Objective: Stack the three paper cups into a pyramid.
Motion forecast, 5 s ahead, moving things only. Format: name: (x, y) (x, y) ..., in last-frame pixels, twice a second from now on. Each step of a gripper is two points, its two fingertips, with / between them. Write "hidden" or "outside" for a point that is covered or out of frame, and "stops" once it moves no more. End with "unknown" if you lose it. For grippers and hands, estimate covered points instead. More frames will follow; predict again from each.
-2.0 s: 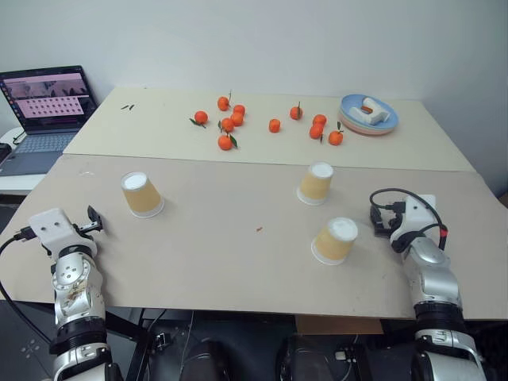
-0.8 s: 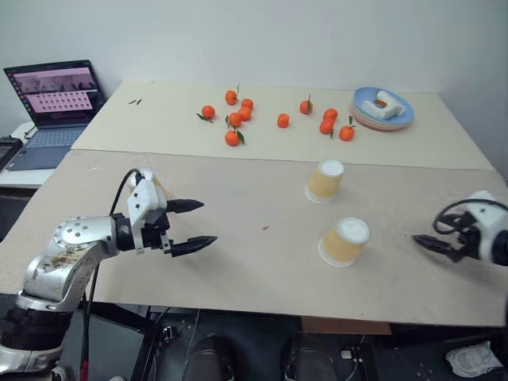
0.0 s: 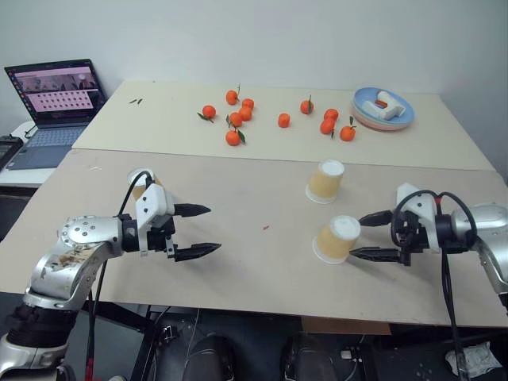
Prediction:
tan paper cup: (336, 240) (336, 240) (297, 224) (248, 205) (242, 214) (243, 216) (240, 217) stops
tan paper cup: (325, 182) (325, 182) hidden hidden hidden (321, 181) (317, 180) (313, 176) (309, 171) (310, 167) (311, 198)
left gripper: (222, 244)/(211, 210) (221, 240)/(210, 206) (220, 240)/(209, 207) (219, 240)/(206, 207) (217, 242)/(204, 209) (216, 242)/(201, 209) (215, 237)/(199, 205) (214, 231)/(197, 200) stops
right gripper: (348, 252)/(356, 222) (335, 247)/(340, 214) (298, 230)/(302, 198) (252, 209)/(256, 177) (269, 209)/(274, 179) (302, 201)/(309, 170) (317, 202)/(330, 179) (307, 175)/(326, 158) (297, 163)/(320, 148) (300, 162)/(322, 148) (307, 198)/(319, 176)

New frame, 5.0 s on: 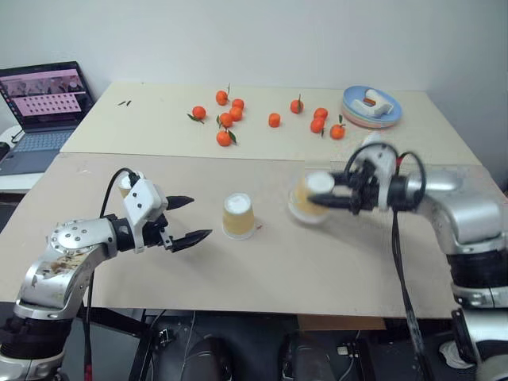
tan paper cup: (311, 198) (272, 217) (267, 217) (269, 219) stops
tan paper cup: (139, 192) (139, 192) (139, 192) (142, 192) (147, 191) (147, 190) (150, 190) (156, 189) (184, 172) (239, 139) (243, 167)
left gripper: (213, 230)/(195, 199) (213, 229)/(195, 198) (213, 228)/(194, 198) (184, 220)/(155, 200) (148, 211)/(106, 204) (164, 190)/(124, 179) (170, 176)/(137, 165) (170, 172)/(144, 164) (200, 155)/(180, 144) (260, 123)/(250, 102) (265, 160)/(259, 138)
right gripper: (307, 198)/(319, 176) (268, 221)/(279, 196) (261, 221)/(273, 194) (268, 208)/(280, 177) (277, 187)/(291, 156) (280, 186)/(295, 153) (285, 185)/(301, 153) (287, 188)/(304, 158) (290, 202)/(307, 175) (296, 225)/(311, 200) (298, 221)/(315, 195)

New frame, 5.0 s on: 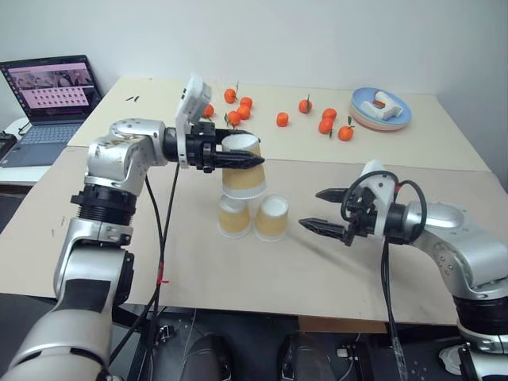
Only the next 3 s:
tan paper cup: (243, 167) (246, 182) (252, 182) (248, 186) stops
left gripper: (265, 160)/(259, 138) (268, 179)/(264, 156) (275, 180)/(271, 157) (275, 191)/(270, 162) (261, 148)/(251, 124) (192, 129)/(165, 118) (115, 174)/(73, 171)
right gripper: (298, 221)/(315, 195) (295, 224)/(311, 195) (294, 222)/(310, 194) (294, 221)/(311, 194) (295, 221)/(312, 194) (314, 210)/(335, 188) (342, 194)/(367, 180)

